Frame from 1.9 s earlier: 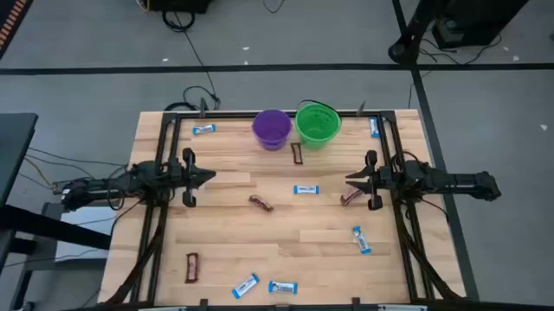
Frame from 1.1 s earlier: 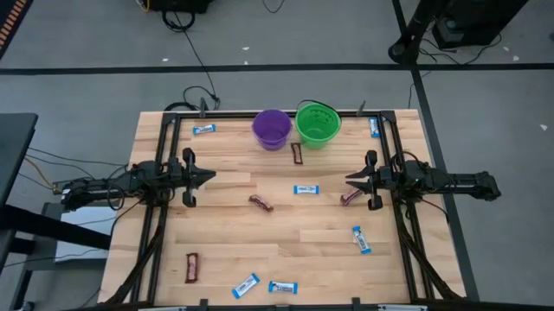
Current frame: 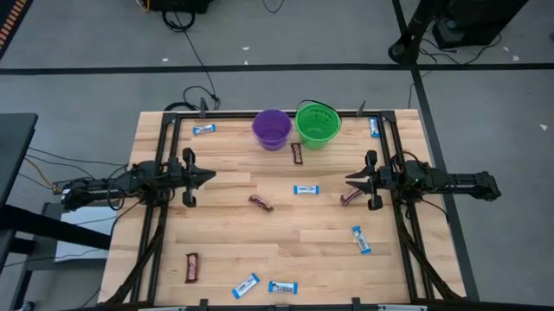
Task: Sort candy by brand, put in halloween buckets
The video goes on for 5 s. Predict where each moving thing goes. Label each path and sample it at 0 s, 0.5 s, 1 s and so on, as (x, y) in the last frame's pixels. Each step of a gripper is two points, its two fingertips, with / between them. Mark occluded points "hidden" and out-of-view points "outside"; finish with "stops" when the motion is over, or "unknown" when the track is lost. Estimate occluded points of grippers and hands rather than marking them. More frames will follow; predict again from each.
robot's left gripper: (216, 174)/(217, 175) (216, 174)/(217, 175) (216, 174)/(217, 175) (216, 174)/(217, 175) (216, 174)/(217, 175) (216, 174)/(217, 175) (216, 174)/(217, 175) (213, 170)/(213, 172) (212, 157)/(213, 159) (193, 129)/(198, 131) (199, 117)/(203, 120)
robot's right gripper: (346, 181)/(345, 176) (346, 181)/(345, 176) (346, 181)/(345, 176) (350, 176)/(350, 171) (372, 175)/(370, 169) (341, 184)/(339, 178) (286, 168)/(285, 162) (261, 171)/(260, 165) (256, 184)/(256, 179) (248, 176)/(247, 171) (270, 164)/(269, 158)

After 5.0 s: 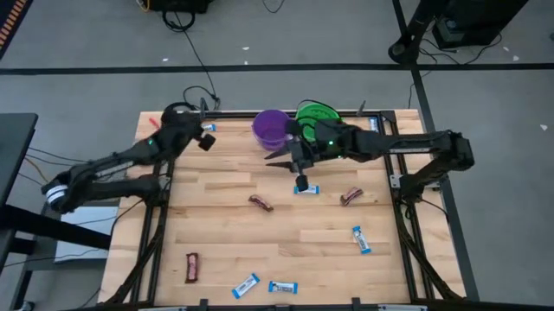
robot's left gripper: (197, 116)/(201, 119) (199, 124)/(202, 128) (197, 119)/(201, 127) (197, 119)/(203, 129) (205, 128)/(205, 129) (220, 144)/(220, 144) (225, 163)/(225, 163) (229, 142)/(231, 150) (224, 141)/(224, 153) (225, 137)/(225, 148) (225, 137)/(226, 148)
robot's right gripper: (268, 165)/(267, 159) (287, 167)/(286, 161) (288, 169)/(287, 163) (283, 163)/(283, 157) (281, 161)/(281, 155) (281, 162)/(281, 156) (282, 165)/(282, 159) (287, 169)/(286, 163) stops

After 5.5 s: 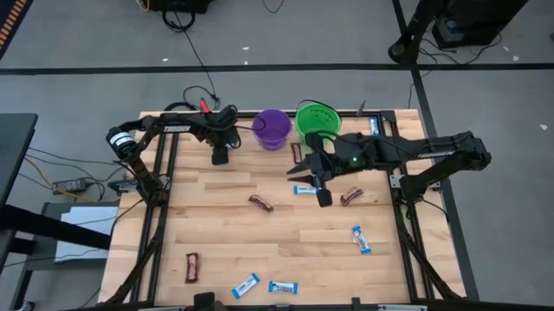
blue and white candy bar: hidden hidden hidden (229, 124) (236, 113) (262, 100) (269, 105) (270, 115) (270, 126) (271, 136) (271, 136)
robot's left gripper: (224, 145)/(225, 152) (224, 150)/(224, 151) (231, 145)/(231, 146) (228, 112)/(229, 113) (242, 114)/(242, 114) (265, 101)/(265, 102) (270, 105)/(273, 109) (268, 119)/(271, 126) (236, 147)/(237, 156) (233, 175)/(232, 183) (233, 180)/(231, 188)
robot's right gripper: (288, 180)/(287, 174) (289, 184)/(288, 178) (293, 175)/(292, 169) (314, 152)/(315, 146) (339, 147)/(342, 142) (346, 148)/(348, 143) (345, 148)/(347, 142) (344, 148)/(346, 143) (340, 158)/(341, 153) (321, 184)/(322, 180) (309, 191)/(310, 187)

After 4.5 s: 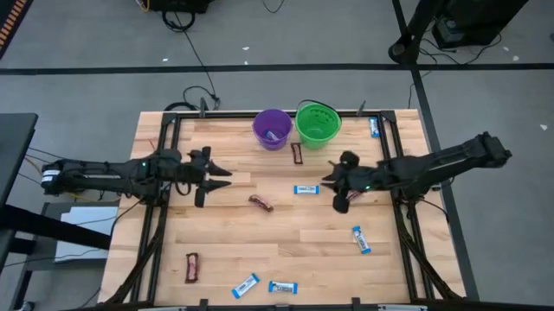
brown candy bar: (261, 203) (261, 203) (261, 203) (261, 203) (261, 203) (261, 203) (254, 202) (248, 202) (245, 201) (275, 171) (307, 128)
robot's right gripper: (321, 184)/(322, 180) (309, 191)/(310, 187) (294, 196)/(295, 192) (272, 209)/(272, 204) (267, 209)/(267, 202) (268, 207)/(269, 195) (264, 214)/(265, 202) (252, 211)/(254, 200) (253, 206)/(253, 205) (280, 169)/(280, 169) (321, 127)/(321, 126)

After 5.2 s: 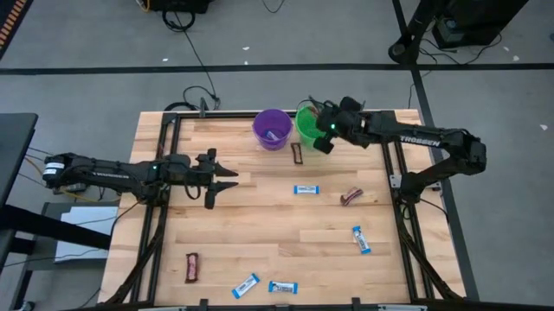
brown candy bar: (314, 113) (313, 124) hidden (313, 133) stops
robot's right gripper: (324, 121)/(324, 120) (321, 121)/(323, 117) (307, 136)/(310, 130) (318, 169)/(321, 163) (361, 152)/(366, 149) (373, 139)/(379, 138) (372, 140)/(378, 139) (377, 122)/(383, 121) (380, 118)/(386, 117) (370, 131)/(376, 131) (366, 134)/(372, 135)

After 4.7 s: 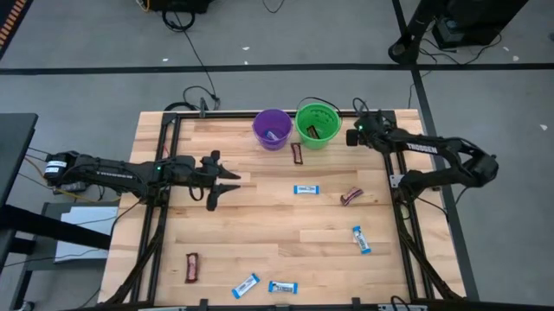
robot's right gripper: (364, 135)/(370, 135) (364, 136)/(369, 136) (363, 134)/(363, 134) (352, 128)/(352, 128) (363, 125)/(363, 125) (362, 119)/(362, 119) (372, 128)/(372, 128) (374, 127)/(375, 127) (374, 128)/(375, 128) (374, 134)/(374, 134) (368, 136)/(368, 136)

